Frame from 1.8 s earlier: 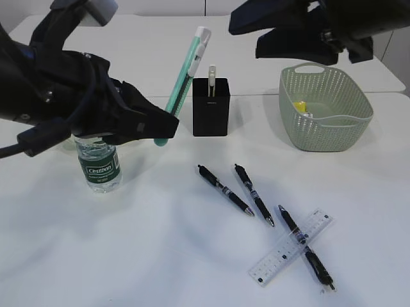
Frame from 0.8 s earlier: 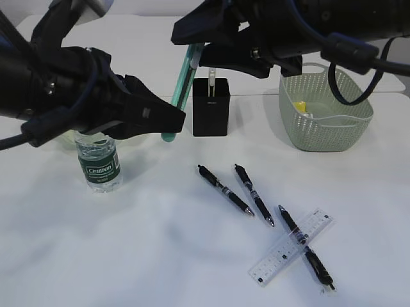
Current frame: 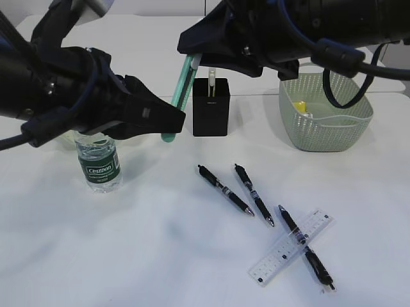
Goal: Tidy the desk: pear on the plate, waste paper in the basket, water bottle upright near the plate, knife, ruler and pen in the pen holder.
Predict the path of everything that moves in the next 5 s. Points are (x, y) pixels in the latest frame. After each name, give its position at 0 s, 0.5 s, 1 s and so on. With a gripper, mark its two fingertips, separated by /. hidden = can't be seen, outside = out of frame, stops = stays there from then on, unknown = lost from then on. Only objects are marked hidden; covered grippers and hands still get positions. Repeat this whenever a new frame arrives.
teal and white utility knife: (186, 81) (186, 81) (185, 79) (190, 77) (204, 74) (218, 71) (221, 68) (220, 58) (232, 52) (225, 64) (220, 79)
robot's left gripper: (176, 118)/(178, 119) (176, 118)/(178, 118) (166, 116)/(187, 120) (158, 118)/(185, 128) (131, 113)/(156, 126) (82, 126)/(108, 143) (38, 154)/(68, 162) outside/(22, 154) outside outside outside
robot's right gripper: (187, 45)/(197, 55) (190, 51)/(197, 57) (188, 49)/(195, 55) (190, 47)/(197, 53) (200, 38)/(207, 44) (230, 30)/(236, 36) (234, 37)/(240, 41) (230, 35)/(236, 38) (240, 30)/(245, 32) (234, 48)/(239, 50) (232, 57)/(237, 59)

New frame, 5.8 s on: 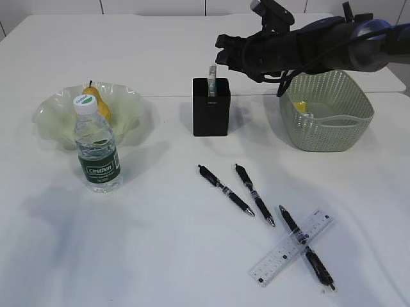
robot's right gripper: (224, 60)/(234, 65) (217, 53)/(227, 58) (240, 62)/(253, 64) (301, 56)/(317, 54) (338, 129)/(354, 126) (341, 177)/(358, 174) (327, 178)/(347, 184) (319, 190)/(337, 201) (312, 206)/(335, 223) (307, 210)/(328, 228) (304, 212)/(325, 229)

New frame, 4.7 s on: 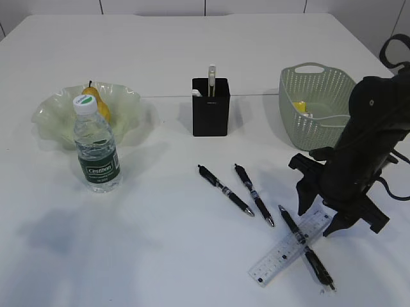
clear plastic ruler: (291, 247) (290, 246) (288, 244) (288, 244) (295, 246) (285, 193) (276, 141) (271, 95) (269, 55) (244, 46) (220, 47)
robot's right gripper: (306, 214)/(327, 231) (303, 212)/(324, 229) (304, 214)/(323, 230) (307, 216)/(321, 228) (309, 220)/(324, 231) (301, 186)/(316, 196) (284, 105)/(299, 113) (278, 65)/(293, 70) (277, 15)/(291, 19) outside (227, 5)/(240, 7)

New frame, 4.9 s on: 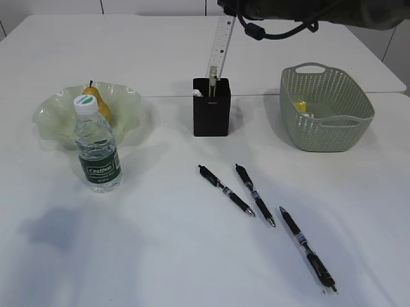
clear plastic ruler: (221, 44) (217, 56) (217, 73) (216, 81) (215, 108) stops
robot's right gripper: (230, 2)/(243, 5) (224, 15)/(237, 17) (222, 35)/(234, 37) (221, 35)/(235, 37) (221, 42)/(237, 43) (230, 24)/(247, 24) (272, 4)/(293, 3) (309, 50)/(332, 46) (267, 117)/(286, 111) (250, 148)/(268, 143) (245, 165)/(262, 160)

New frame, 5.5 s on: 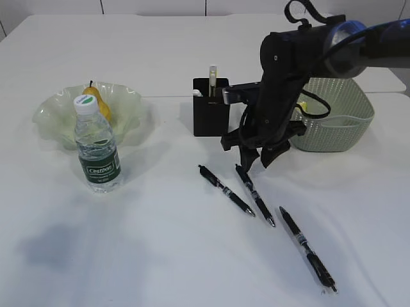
robot's right gripper: (250, 166)/(266, 162) (245, 165)/(262, 161) (237, 169)/(253, 164) (241, 175)/(256, 170) (244, 172)/(259, 167) (245, 172)/(260, 167) (240, 175)/(256, 171) stops

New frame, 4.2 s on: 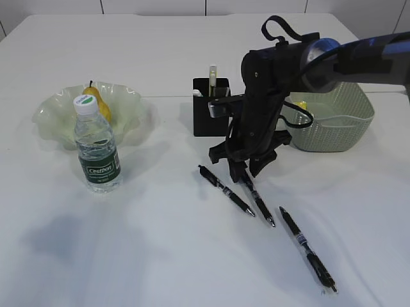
black pen: (254, 194) (254, 194) (254, 194) (254, 194) (254, 194) (255, 195) (255, 196) (256, 188) (256, 157) (249, 113) (242, 79)
robot's right gripper: (239, 177)/(254, 172) (238, 175)/(253, 171) (238, 175)/(253, 171) (239, 177)/(255, 172) (240, 178)/(256, 174) (240, 181)/(256, 176) (244, 180)/(252, 177) (246, 179)/(252, 178) (247, 143)/(253, 141) (238, 90)/(244, 89) (234, 59)/(240, 58)

